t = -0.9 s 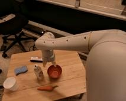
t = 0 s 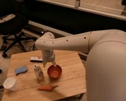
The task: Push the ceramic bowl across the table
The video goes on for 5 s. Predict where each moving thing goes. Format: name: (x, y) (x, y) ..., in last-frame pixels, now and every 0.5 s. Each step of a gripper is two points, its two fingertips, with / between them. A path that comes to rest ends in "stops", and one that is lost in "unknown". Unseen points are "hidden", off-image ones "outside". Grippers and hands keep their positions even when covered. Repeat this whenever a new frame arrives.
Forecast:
red ceramic bowl: (55, 72) (55, 72) (55, 72) (55, 72) (55, 72) (55, 72) (55, 71) (54, 70) (54, 68) (53, 65) (51, 63)
robot's right gripper: (44, 66)/(56, 65) (44, 66)/(56, 65) (44, 66)/(56, 65) (45, 67)/(57, 66) (46, 71)/(58, 70) (48, 77)/(60, 76) (48, 80)/(60, 80) (48, 79)/(60, 78) (48, 76)/(59, 75) (47, 72)/(58, 71) (45, 70)/(56, 69)

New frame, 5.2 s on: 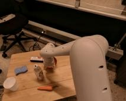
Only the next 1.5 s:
red ceramic bowl: (50, 62) (49, 60) (49, 59) (49, 58)
robot's right gripper: (44, 69)/(54, 68) (41, 66)/(52, 65) (41, 65)/(51, 63) (40, 63)/(51, 61)

